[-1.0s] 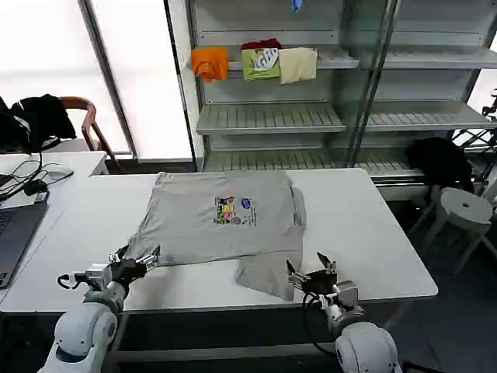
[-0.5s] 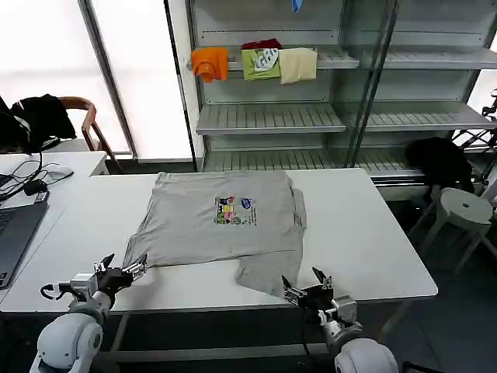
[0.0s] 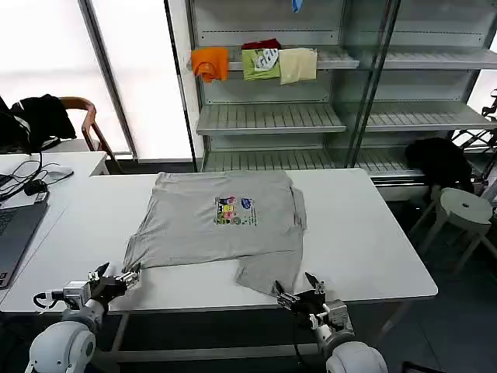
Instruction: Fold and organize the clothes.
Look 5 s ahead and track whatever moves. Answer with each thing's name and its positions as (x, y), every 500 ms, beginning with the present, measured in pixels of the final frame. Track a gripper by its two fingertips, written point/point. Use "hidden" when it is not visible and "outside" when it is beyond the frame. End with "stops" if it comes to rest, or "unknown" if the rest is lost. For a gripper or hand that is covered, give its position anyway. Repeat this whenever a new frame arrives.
gray printed T-shirt: (227, 224) (227, 223) (226, 221) (224, 217) (224, 206) (223, 202) stops
robot's left gripper: (124, 262)/(132, 262) (136, 265)/(137, 265) (143, 252)/(144, 252) (148, 226)/(148, 226) (144, 211)/(144, 211) (141, 207)/(141, 207) (142, 209)/(143, 209) (131, 206)/(155, 202) (125, 202)/(149, 199) (129, 214)/(154, 213) (130, 219)/(154, 219)
robot's right gripper: (275, 277)/(294, 271) (281, 276)/(281, 276) (286, 254)/(286, 254) (282, 215)/(282, 215) (279, 196)/(279, 196) (277, 192)/(277, 192) (277, 182)/(277, 182) (268, 180)/(291, 177) (275, 170)/(298, 168) (287, 195)/(310, 192) (287, 213)/(308, 210)

